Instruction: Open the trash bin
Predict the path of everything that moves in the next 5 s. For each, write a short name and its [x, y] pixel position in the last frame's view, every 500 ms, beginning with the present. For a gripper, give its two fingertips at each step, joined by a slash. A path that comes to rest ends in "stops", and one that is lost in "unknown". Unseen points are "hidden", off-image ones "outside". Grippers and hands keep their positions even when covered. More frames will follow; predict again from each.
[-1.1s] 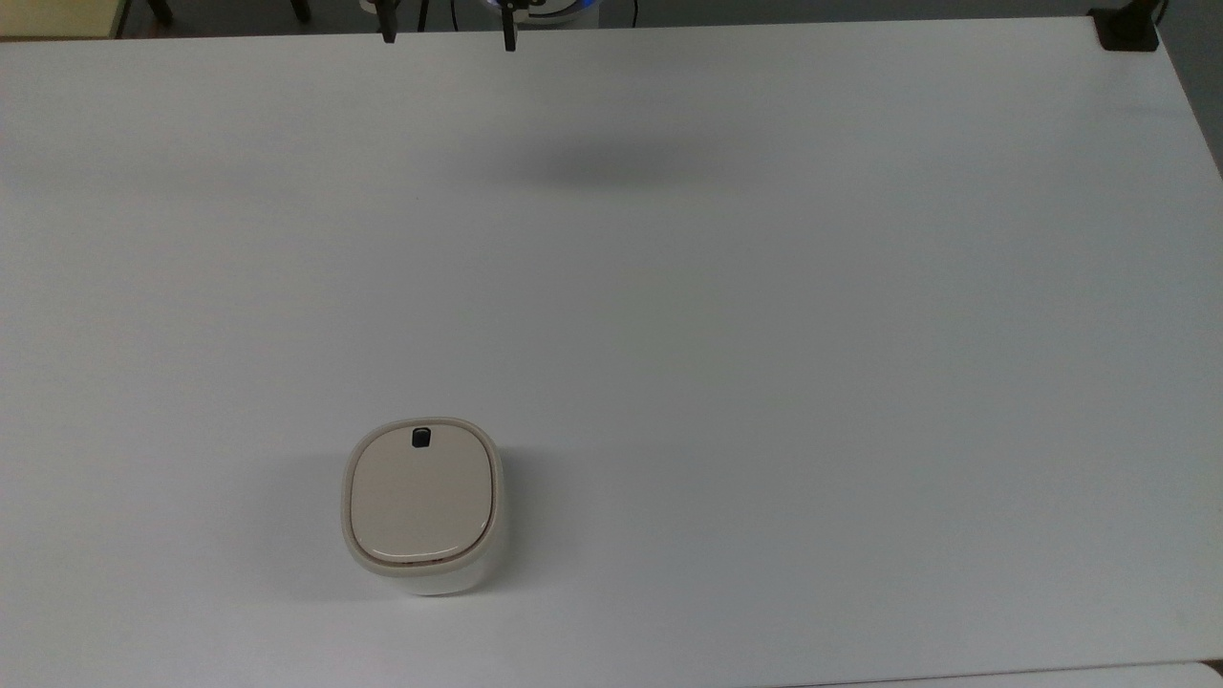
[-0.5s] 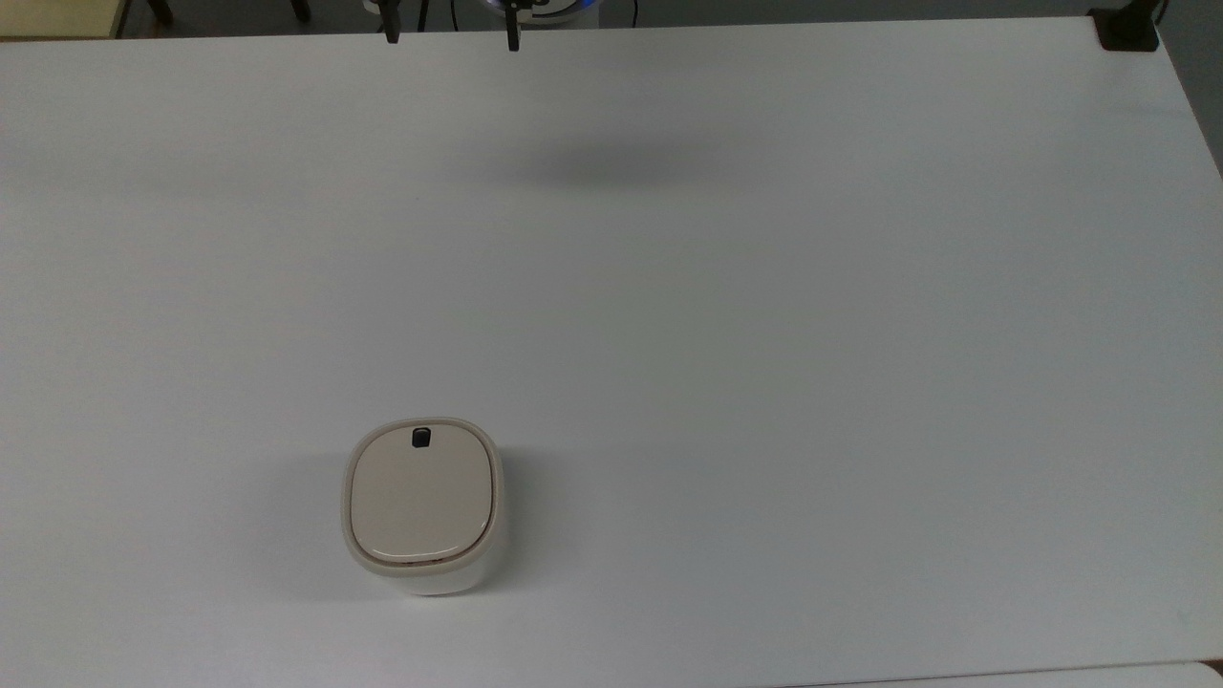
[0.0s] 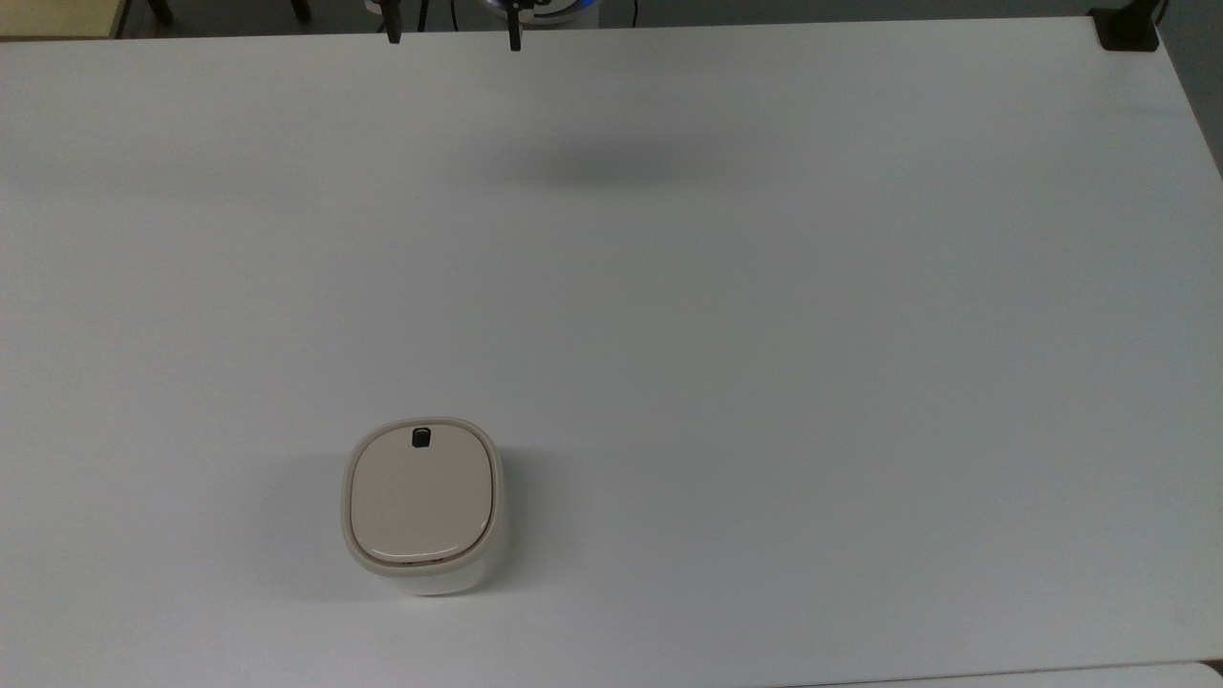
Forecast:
gripper: [403, 44]/[511, 50] [405, 43]/[513, 49] [399, 51]/[507, 45] [386, 119]/[459, 115] [398, 293]/[402, 294] [400, 400]/[402, 400] [442, 457]/[443, 457] [445, 469]/[445, 469] stops

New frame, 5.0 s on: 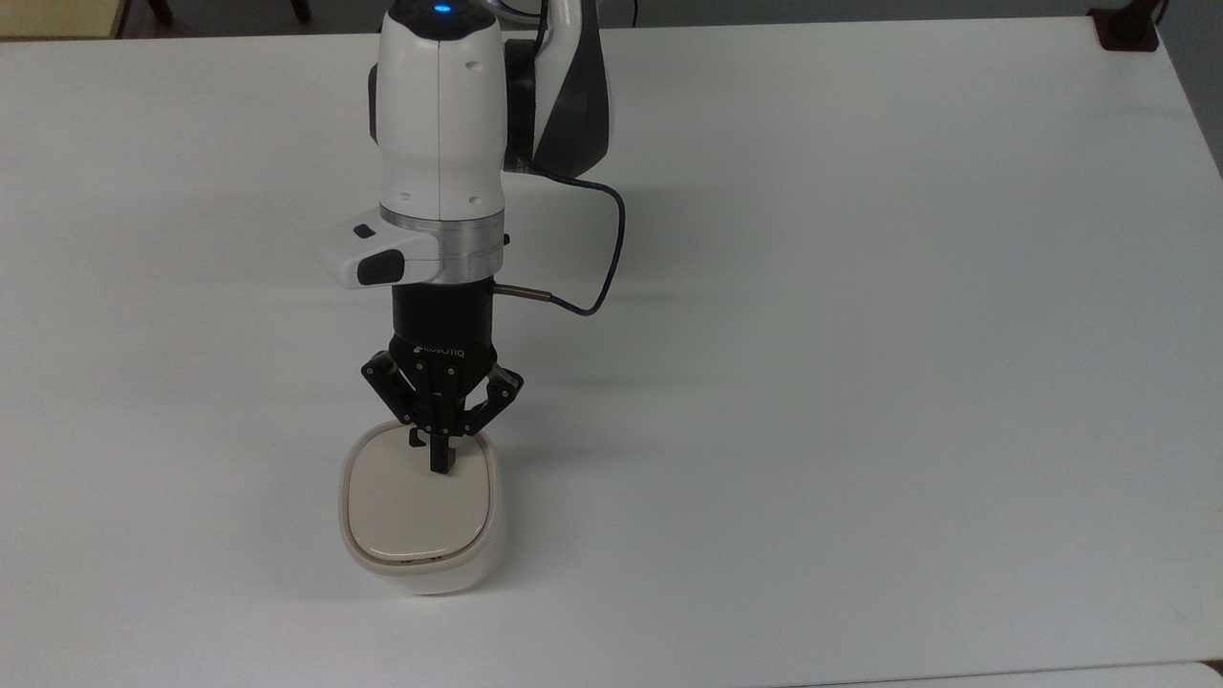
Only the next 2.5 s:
gripper: [442, 469]/[442, 469] [435, 455]/[436, 455] [429, 299]/[433, 300] [471, 130]/[508, 141] [450, 43]/[551, 64] [438, 63]/[545, 69]

